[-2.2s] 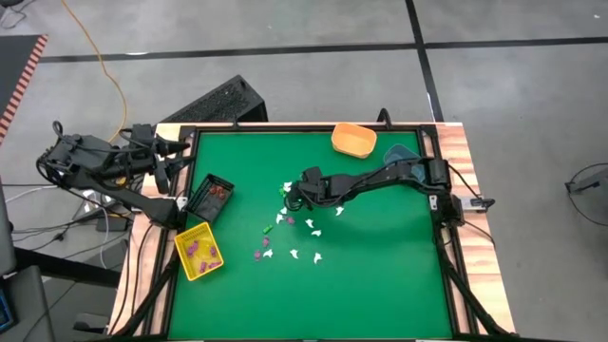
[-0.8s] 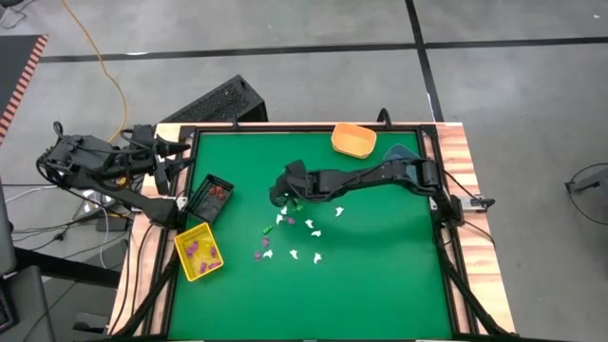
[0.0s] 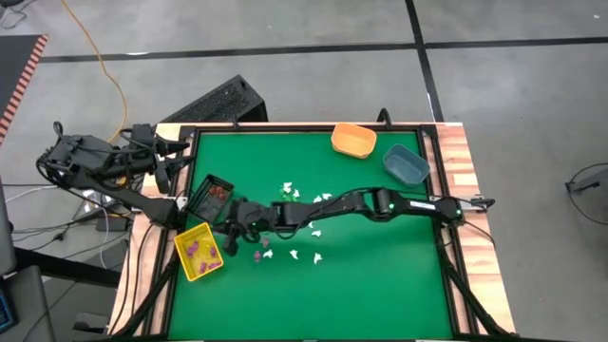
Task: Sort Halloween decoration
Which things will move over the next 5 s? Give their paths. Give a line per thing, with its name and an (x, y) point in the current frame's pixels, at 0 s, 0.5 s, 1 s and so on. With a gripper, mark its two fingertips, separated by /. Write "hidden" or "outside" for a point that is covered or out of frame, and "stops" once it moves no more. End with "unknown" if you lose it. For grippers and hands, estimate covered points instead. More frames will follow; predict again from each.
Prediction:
purple toy decoration: (213, 228) (204, 241) (204, 245) (206, 248) (210, 251) stops
robot's right gripper: (213, 225)/(213, 225) (205, 240)/(205, 240) (204, 243)/(204, 242) (206, 247)/(206, 245) (208, 251)/(208, 243) (246, 211)/(248, 205) (341, 203)/(344, 197) (324, 231)/(327, 225) (289, 229)/(291, 223) (285, 226)/(290, 214) (286, 223)/(291, 213)

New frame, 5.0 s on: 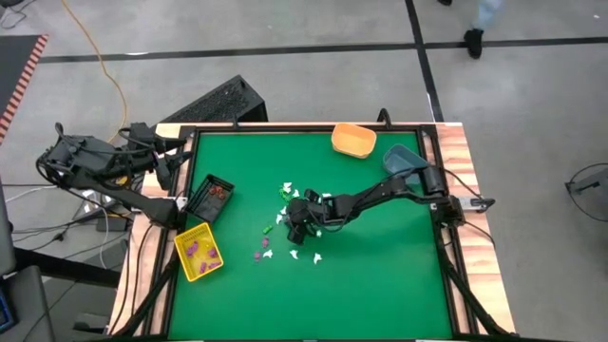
purple toy decoration: hidden hidden hidden hidden (224, 219) (203, 235) (207, 256) (208, 256) (211, 261) stops
robot's right gripper: (286, 223)/(291, 213) (289, 222)/(292, 217) (282, 222)/(283, 221) (256, 217)/(256, 217) (223, 220)/(223, 220) (202, 235)/(202, 235) (207, 257)/(206, 257) (207, 258)/(207, 253) (207, 256)/(207, 248) (236, 196)/(237, 188) (273, 223)/(272, 215)

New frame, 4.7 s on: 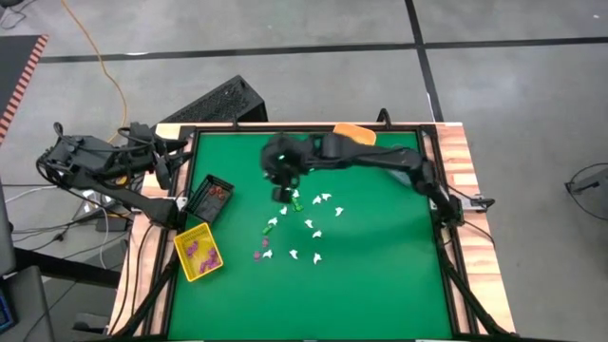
purple toy decoration: (265, 242) hidden hidden hidden hidden hidden hidden (219, 231) (199, 234) (203, 246) (206, 253)
robot's right gripper: (266, 180)/(267, 172) (263, 246)/(260, 238) (257, 248)/(254, 241) (263, 248)/(259, 242) (267, 248)/(262, 242) (267, 245)/(265, 243) (252, 239)/(252, 238) (212, 233)/(212, 233) (197, 233)/(197, 233) (203, 245)/(203, 244) (205, 250)/(205, 250)

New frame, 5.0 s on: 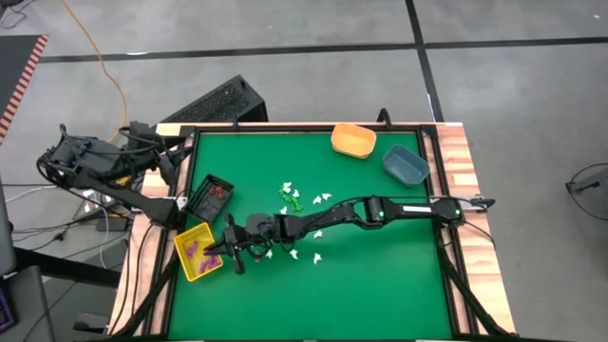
purple toy decoration: (257, 256) (257, 256) (257, 256) (257, 256) hidden hidden hidden hidden hidden (210, 243) (207, 244)
robot's right gripper: (205, 250)/(205, 250) (207, 255)/(206, 251) (207, 257)/(206, 247) (233, 240)/(230, 231) (253, 264)/(247, 257) (256, 262)/(249, 255) (265, 259)/(260, 254) (262, 256)/(261, 256) (233, 252)/(233, 252) (207, 243)/(207, 243) (199, 234)/(199, 234)

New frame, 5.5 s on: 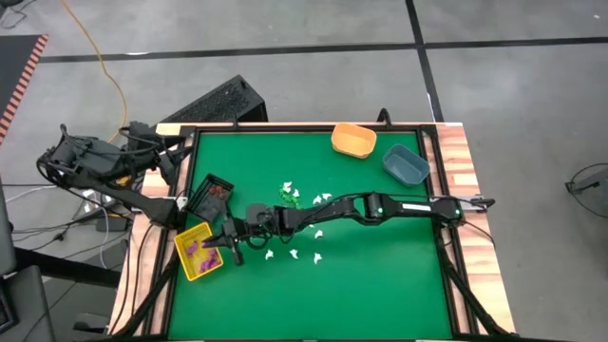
purple toy decoration: (203, 244) (206, 248) (211, 254) stops
robot's left gripper: (187, 138)/(194, 148) (186, 137)/(193, 147) (186, 137)/(193, 147) (187, 139)/(194, 149) (188, 140)/(195, 150) (219, 153)/(225, 167) (231, 161)/(236, 173) (237, 161)/(241, 174) (237, 162)/(241, 175) (235, 159)/(240, 172) (233, 157)/(238, 170)
robot's right gripper: (203, 243)/(203, 243) (207, 250)/(207, 250) (207, 253)/(206, 246) (201, 237)/(199, 226) (259, 181)/(258, 173) (340, 166)/(342, 158) (358, 187)/(361, 180) (308, 213)/(311, 207) (295, 212)/(297, 204) stops

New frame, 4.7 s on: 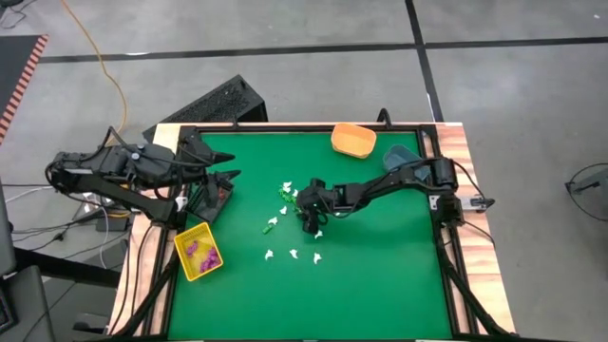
green toy decoration: (296, 204) (296, 204) hidden hidden hidden hidden hidden (400, 162) stops
robot's right gripper: (297, 214)/(300, 201) (299, 212)/(301, 205) (302, 212)/(302, 210) (317, 204)/(318, 202) (382, 168)/(385, 167) (405, 164)/(408, 164) (404, 156)/(407, 156) (401, 155)/(410, 155) (373, 156)/(384, 154) (321, 161)/(330, 157) (298, 200)/(307, 195)

